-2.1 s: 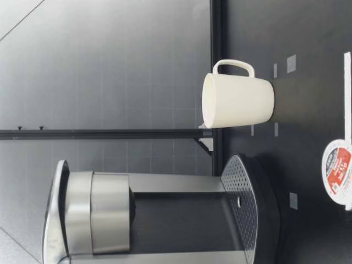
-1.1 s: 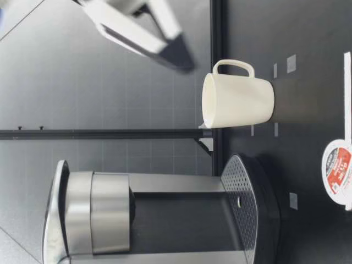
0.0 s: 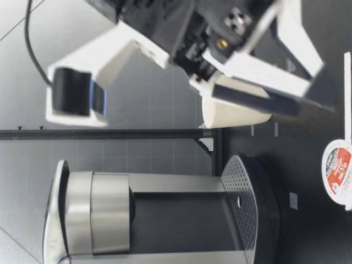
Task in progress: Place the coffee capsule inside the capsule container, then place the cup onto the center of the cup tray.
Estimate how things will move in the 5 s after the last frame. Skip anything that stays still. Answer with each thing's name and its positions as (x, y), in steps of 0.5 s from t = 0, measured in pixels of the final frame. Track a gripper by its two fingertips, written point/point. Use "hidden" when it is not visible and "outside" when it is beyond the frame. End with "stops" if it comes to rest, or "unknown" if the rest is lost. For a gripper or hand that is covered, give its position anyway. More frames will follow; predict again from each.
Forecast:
white coffee capsule: (347, 172) (347, 172) (347, 172) (347, 172) (347, 172) (314, 167) (227, 139) (168, 101) (151, 68) (132, 34) (133, 30)
right gripper: (332, 109)/(297, 112) (351, 130)/(306, 137) (351, 153)/(312, 156) (351, 175)/(324, 172) (351, 184)/(330, 180) (314, 177)/(298, 174) (218, 140)/(202, 139) (158, 91)/(143, 97) (144, 54)/(126, 63) (126, 19)/(109, 31) (128, 14)/(110, 27)
left gripper: outside outside outside outside outside outside (34, 227)/(28, 228) (75, 171)/(63, 175) (108, 155)/(82, 162) (114, 165)/(84, 169) (89, 167)/(67, 173)

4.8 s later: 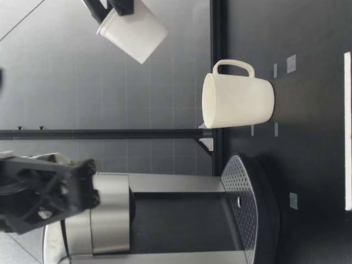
white coffee capsule: (133, 30) (133, 29) (130, 30) (128, 31) (125, 31) (122, 32) (118, 32) (106, 38) (50, 74) (3, 127) (22, 164)
silver coffee machine lid: (68, 213) (68, 213) (68, 213) (66, 213) (58, 215) (48, 217) (37, 219) (30, 221) (26, 222) stops
right gripper: (128, 14)/(110, 27) (128, 13)/(110, 26) (125, 15)/(107, 27) (123, 15)/(106, 27) (120, 15)/(103, 27) (116, 16)/(99, 26) (112, 16)/(96, 26) (98, 23)/(83, 28) (46, 67)/(39, 70) (0, 129)/(0, 129) (12, 170)/(7, 167)
left gripper: (92, 165)/(69, 170) (85, 170)/(64, 176) (82, 177)/(62, 183) (78, 179)/(59, 185) (58, 187)/(43, 193) (35, 198)/(24, 203) (12, 208)/(4, 212) (3, 226)/(1, 230) outside outside outside

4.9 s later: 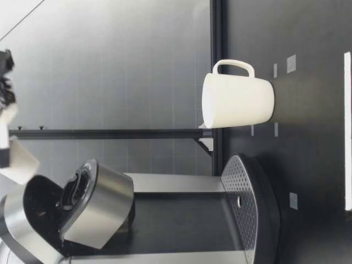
white coffee capsule: (15, 161) (47, 176) (65, 184) (75, 190) (74, 190) (74, 190) hidden hidden hidden hidden hidden
silver coffee machine lid: (26, 222) (26, 222) (26, 222) (26, 222) (26, 222) (26, 222) (37, 219) (47, 217) (56, 215) (68, 213) (68, 213)
right gripper: (5, 167)/(0, 164) (39, 182)/(35, 178) (64, 194)/(59, 189) (61, 202)/(56, 186) (31, 174)/(31, 159) (0, 145)/(5, 132) outside outside outside outside (14, 98)/(20, 91)
left gripper: outside outside outside outside outside outside outside outside (12, 213)/(15, 217) (39, 199)/(43, 202) (19, 186)/(23, 189)

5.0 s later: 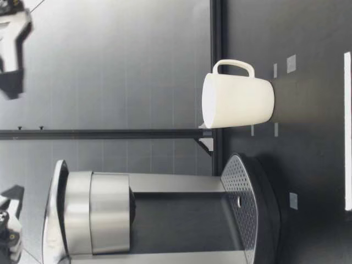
cream mug: (238, 99) (238, 99) (238, 99) (238, 99) (238, 99) (238, 99) (238, 99) (238, 99) (222, 115) (206, 130) (201, 150)
right gripper: (14, 98)/(20, 91) (73, 75)/(72, 76) (132, 53)/(125, 62) (166, 59)/(158, 66) (201, 65)/(191, 70) (225, 70)/(215, 73) (238, 68)/(228, 72) (238, 69)/(233, 72) (222, 85)/(218, 87) (206, 101)/(203, 102) (203, 122)/(200, 122)

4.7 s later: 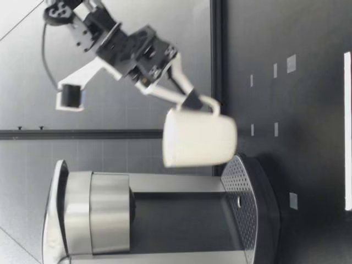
cream mug: (199, 136) (202, 159) (206, 182) (208, 193) (210, 195) stops
right gripper: (200, 107)/(197, 108) (204, 131)/(201, 131) (208, 155)/(206, 154) (211, 168)/(210, 165) (212, 171)/(212, 165) (189, 157)/(190, 152) (166, 130)/(168, 127) (164, 119)/(166, 117) (169, 120)/(171, 118) (173, 120)/(176, 117) (174, 120)/(177, 117)
left gripper: outside outside outside outside outside outside (8, 234)/(10, 237) (17, 228)/(19, 231) (31, 218)/(33, 222) (41, 210)/(43, 215) (43, 208)/(44, 213)

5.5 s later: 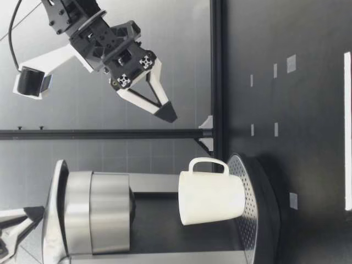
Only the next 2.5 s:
right gripper: (173, 121)/(176, 118) (171, 121)/(174, 118) (170, 121)/(172, 119) (168, 122)/(171, 119) (157, 122)/(160, 119) (120, 114)/(123, 112)
left gripper: (43, 208)/(44, 212) (44, 203)/(45, 207) (44, 198)/(46, 202) (45, 193)/(47, 197) (13, 187)/(15, 191) outside

